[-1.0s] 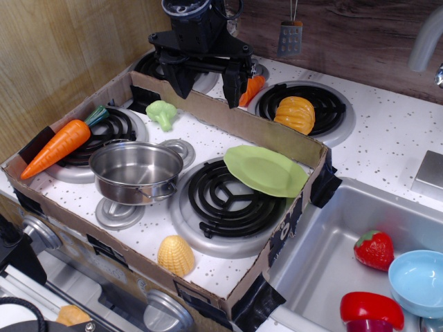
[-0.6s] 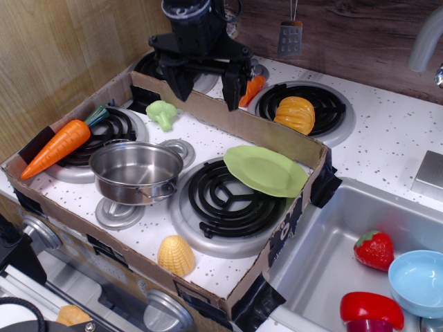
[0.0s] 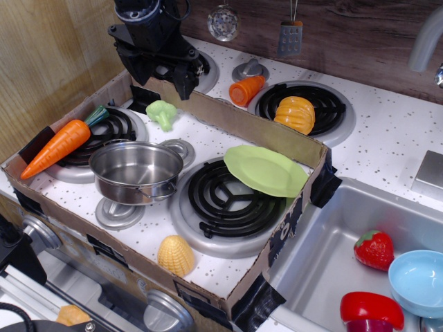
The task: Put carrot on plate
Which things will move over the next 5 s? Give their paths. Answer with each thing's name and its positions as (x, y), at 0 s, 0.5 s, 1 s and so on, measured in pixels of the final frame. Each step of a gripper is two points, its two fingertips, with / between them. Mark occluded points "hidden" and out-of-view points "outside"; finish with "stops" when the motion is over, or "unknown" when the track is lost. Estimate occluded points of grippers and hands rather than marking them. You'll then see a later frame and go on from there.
large orange toy carrot with green top: (64, 142) (64, 142) (64, 142) (64, 142) (65, 143) (65, 146) (67, 138) (81, 111) (138, 82) (195, 90) (255, 136)
black robot gripper: (142, 85)/(185, 100) (109, 90)/(148, 107) (95, 104)/(133, 121) (80, 112)/(119, 129) (85, 119)/(125, 136) (89, 124)/(124, 139) (90, 116)/(109, 125) (103, 87)/(120, 97) (157, 57)/(176, 64) (209, 70)/(230, 76) (264, 113)/(284, 118)

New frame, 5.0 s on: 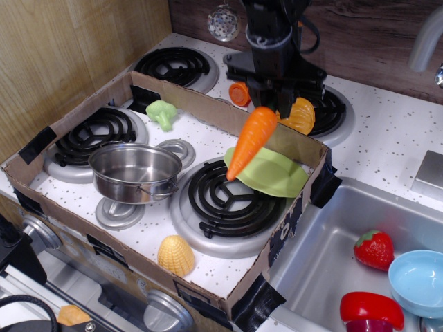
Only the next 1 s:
large orange toy carrot with green top: (255, 136) (267, 154) (289, 161)
black robot gripper: (264, 113)/(284, 118) (263, 124)/(291, 128) (251, 128)/(302, 135)

